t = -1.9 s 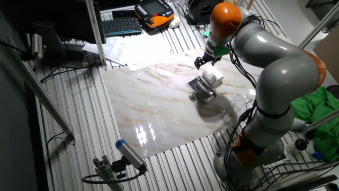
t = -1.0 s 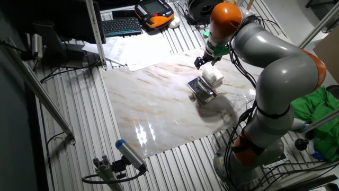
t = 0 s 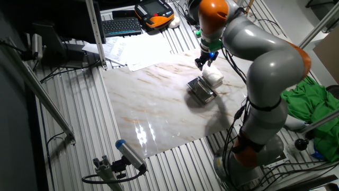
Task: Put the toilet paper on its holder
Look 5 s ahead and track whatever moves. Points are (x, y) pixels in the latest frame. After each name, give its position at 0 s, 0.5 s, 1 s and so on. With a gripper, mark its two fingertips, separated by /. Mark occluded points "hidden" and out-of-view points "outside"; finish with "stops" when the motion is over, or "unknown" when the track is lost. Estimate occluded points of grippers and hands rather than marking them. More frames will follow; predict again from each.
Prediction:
gripper: (201, 69)/(209, 65) (204, 68)/(206, 67) (205, 68)/(205, 68) (205, 68)/(205, 68) (205, 68)/(205, 68) (205, 68)/(205, 68) (205, 68)/(205, 68) (205, 68)/(205, 68) (204, 68)/(207, 67) (207, 69)/(214, 65) (207, 69)/(217, 63)

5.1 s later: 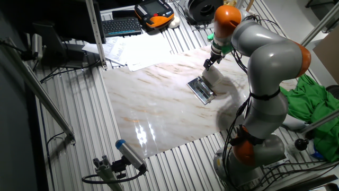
white toilet paper roll: (213, 76) (213, 76) (213, 76) (213, 76) (213, 76) (213, 77) (213, 76) (211, 72) (206, 68) (202, 68) (198, 69)
gripper: (207, 69)/(218, 62) (208, 71)/(218, 65) (209, 73)/(218, 66) (209, 74)/(218, 68) (209, 75)/(219, 69) (209, 76)/(218, 70) (210, 75)/(216, 71) (209, 70)/(215, 66) (203, 66)/(210, 62) (197, 66)/(203, 63) (194, 67)/(201, 64)

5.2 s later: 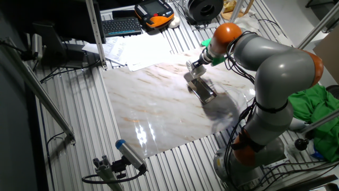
white toilet paper roll: (196, 70) (196, 70) (195, 71) (195, 72) (194, 72) (195, 74) (195, 76) (197, 78) (200, 81) (202, 83) (204, 86)
gripper: (193, 68)/(200, 65) (193, 68)/(199, 65) (192, 69)/(199, 66) (192, 70)/(198, 67) (192, 70)/(198, 67) (192, 72)/(198, 68) (193, 73)/(199, 70) (195, 76)/(202, 72) (198, 79)/(204, 75) (200, 82)/(206, 78) (201, 84)/(207, 81)

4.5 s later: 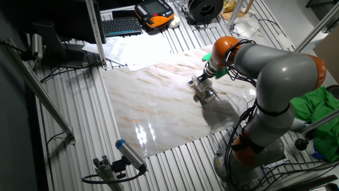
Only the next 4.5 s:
gripper: (199, 81)/(206, 78) (201, 85)/(207, 81) (203, 85)/(209, 81) (203, 86)/(209, 82) (201, 87)/(211, 81) (198, 84)/(210, 78) (197, 77)/(205, 73) (199, 73)/(202, 72) (198, 72)/(198, 72) (198, 70)/(198, 70)

